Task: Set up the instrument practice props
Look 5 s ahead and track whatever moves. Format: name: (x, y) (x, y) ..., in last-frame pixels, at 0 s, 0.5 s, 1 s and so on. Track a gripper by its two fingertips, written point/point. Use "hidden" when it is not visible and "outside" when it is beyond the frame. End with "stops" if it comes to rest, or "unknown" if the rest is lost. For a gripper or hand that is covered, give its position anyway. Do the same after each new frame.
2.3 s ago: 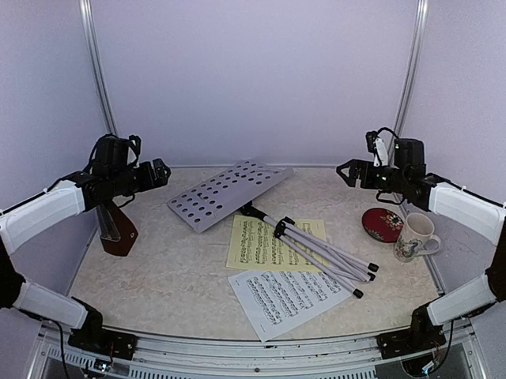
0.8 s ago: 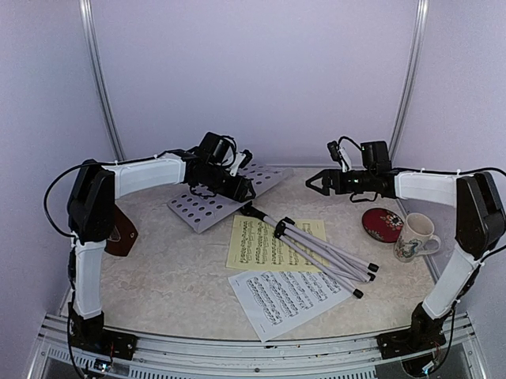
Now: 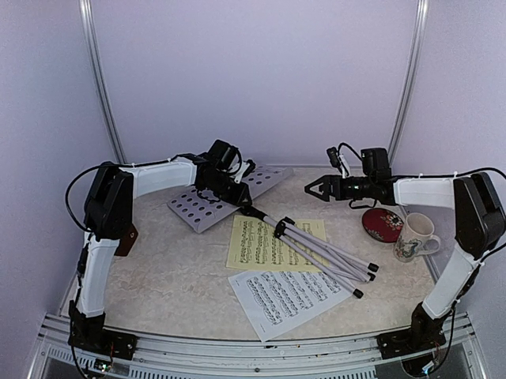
white perforated music stand: (258, 213) (255, 210) (254, 198) (263, 146) (279, 113) (294, 107) (307, 110) (309, 110) (311, 108) (309, 102) (303, 94)
yellow sheet music: (277, 244) (276, 244) (275, 244) (272, 244) (267, 242) (264, 241) stops
white sheet music: (289, 295) (289, 295) (288, 294) (279, 291) (262, 284) (256, 282) (254, 281) (254, 280) (250, 279) stops
robot's left gripper: (246, 202)/(251, 204) (244, 201)/(244, 201) (244, 184)/(244, 184) (260, 142)/(260, 142) (275, 125)/(276, 125) (281, 127)/(281, 127) (289, 130)/(289, 130) (290, 129)/(290, 130) (290, 121)/(291, 129) (256, 57)/(278, 95) (200, 105)/(227, 132)
robot's right gripper: (305, 189)/(319, 189) (304, 190)/(317, 191) (304, 191)/(317, 192) (307, 182)/(319, 181) (315, 162)/(320, 155) (319, 162)/(313, 151) (317, 153)/(305, 144) (308, 155)/(300, 150) (307, 154)/(301, 151) (308, 131)/(302, 128) (306, 119)/(301, 116)

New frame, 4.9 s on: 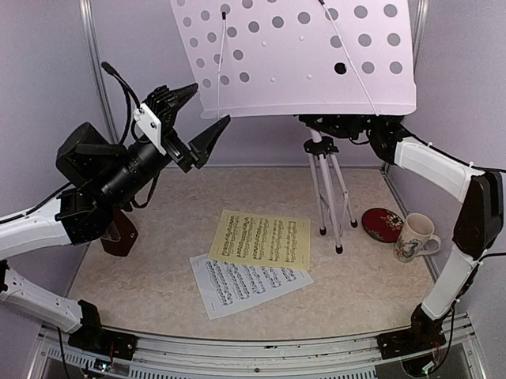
white perforated music stand: (304, 93) (293, 97) (291, 96) (291, 93) (290, 92) (290, 92) (298, 93) (309, 91) (300, 92) (293, 94) (290, 94)
robot's left gripper: (198, 87)/(228, 118) (229, 157)/(248, 177) (222, 159)/(247, 182) (250, 179)/(267, 195) (294, 161)/(310, 176) (305, 157)/(317, 166) (294, 173)/(297, 176) (276, 169)/(279, 172) (263, 176)/(265, 179) (260, 177)/(263, 180) (259, 177)/(262, 180)
robot's right gripper: (307, 120)/(302, 117) (300, 120)/(296, 118) (303, 112)/(299, 109) (297, 110)/(293, 107) (294, 109)/(289, 106) (294, 109)/(290, 106) (295, 112)/(291, 109) (301, 105)/(298, 102) (288, 112)/(285, 109) (284, 115)/(281, 112) (301, 133)/(297, 130)

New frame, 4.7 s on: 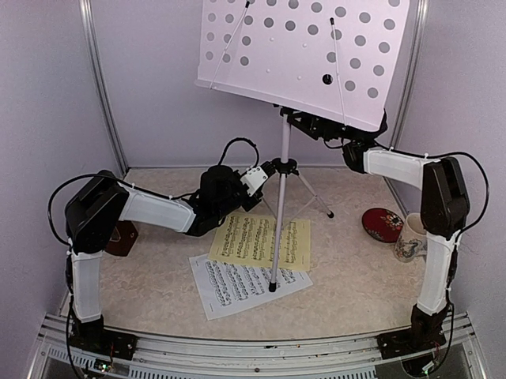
white perforated music stand: (293, 95) (288, 94) (285, 93) (283, 93) (283, 93) (283, 93) (283, 93) (282, 89) (283, 89) (284, 93) (285, 93)
white sheet music: (246, 279) (246, 279) (244, 276) (244, 276) (244, 276) (244, 276) (244, 276) (244, 274) (242, 274) (235, 279) (234, 280)
robot's left gripper: (260, 177)/(262, 180) (258, 177)/(261, 180) (252, 176)/(256, 179) (250, 175)/(255, 180) (228, 168)/(246, 180) (210, 210)/(226, 217) (230, 247)/(243, 255) (234, 244)/(246, 252) (225, 258)/(239, 268) (196, 274)/(211, 282) (231, 234)/(248, 238)
robot's right gripper: (289, 118)/(283, 113) (303, 143)/(303, 143) (304, 168)/(315, 166) (300, 193)/(313, 187) (292, 206)/(302, 204) (271, 204)/(282, 205) (269, 203)/(276, 204) (265, 200)/(268, 200) (264, 197)/(266, 197) (267, 202)/(269, 201) (267, 203)/(269, 202)

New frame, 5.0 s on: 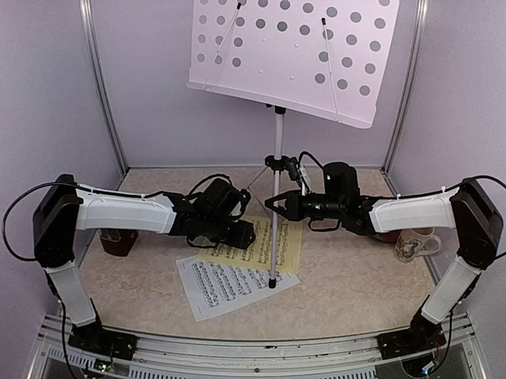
white perforated music stand: (285, 93) (286, 94) (286, 94) (287, 95) (288, 95) (288, 96) (288, 95) (281, 91) (267, 86) stops
yellow sheet music: (252, 240) (230, 244) (208, 248) (194, 250) stops
white sheet music: (234, 280) (212, 285) (191, 291) (177, 294) stops
robot's left gripper: (237, 235)/(254, 239) (238, 258)/(254, 262) (191, 267)/(206, 268) (187, 242)/(210, 244) (218, 195)/(240, 206) (247, 169)/(262, 188) (255, 169)/(262, 182) (251, 177)/(253, 181) (238, 174)/(240, 178) (230, 172)/(237, 187) (211, 158)/(233, 180)
robot's right gripper: (268, 203)/(269, 202) (268, 203)/(270, 202) (269, 203)/(271, 203) (269, 207)/(271, 207) (270, 211)/(278, 208) (310, 201)/(321, 201) (302, 196)/(316, 192) (294, 186)/(305, 181) (291, 182)/(295, 179) (292, 179)/(299, 174) (290, 172)/(304, 165)

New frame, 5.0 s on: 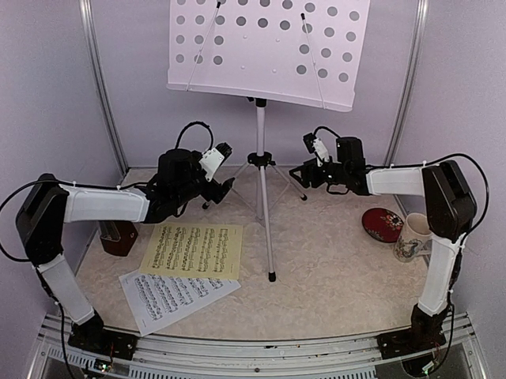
robot's left gripper: (209, 158)/(232, 180) (175, 193)/(203, 191) (170, 240)/(198, 236) (145, 259)/(170, 244) (130, 268)/(149, 247) (136, 267)/(153, 246) (143, 260)/(158, 241) (148, 258)/(161, 237) (164, 262)/(177, 241) (157, 250)/(165, 236) (162, 234)/(162, 233)
robot's right gripper: (290, 173)/(304, 165) (299, 182)/(311, 178) (284, 224)/(294, 212) (234, 237)/(242, 226) (207, 239)/(212, 234) (210, 252)/(214, 248) (207, 254)/(211, 251) (206, 255)/(210, 251) (206, 255)/(209, 251) (204, 256)/(208, 251) (197, 244)/(205, 233)

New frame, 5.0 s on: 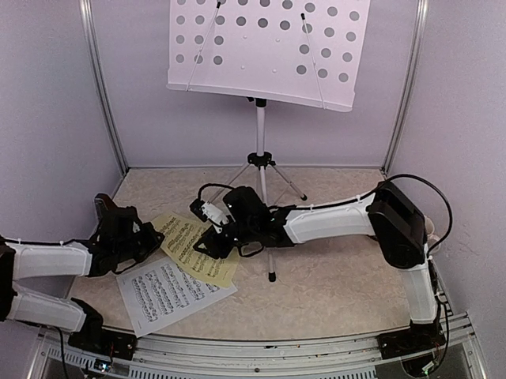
yellow sheet music: (196, 249) (193, 237) (191, 226) (197, 214) (208, 222) (209, 228) (199, 254) (197, 268) (187, 249) stops
robot's left gripper: (162, 236)/(162, 236) (166, 220)/(166, 220) (173, 202)/(173, 202) (174, 203)/(174, 204) (172, 208)/(172, 208) (169, 208)/(168, 209) (168, 204)/(167, 206) (176, 195)/(176, 213) (186, 229)/(205, 250) (162, 229)/(187, 229) (154, 233)/(180, 228)
robot's right gripper: (196, 247)/(205, 237) (219, 219)/(230, 209) (225, 219)/(234, 205) (253, 209)/(259, 187) (266, 214)/(273, 188) (259, 229)/(261, 204) (253, 225)/(250, 206) (247, 229)/(246, 210) (249, 256)/(252, 238) (238, 236)/(246, 224) (213, 236)/(219, 232)

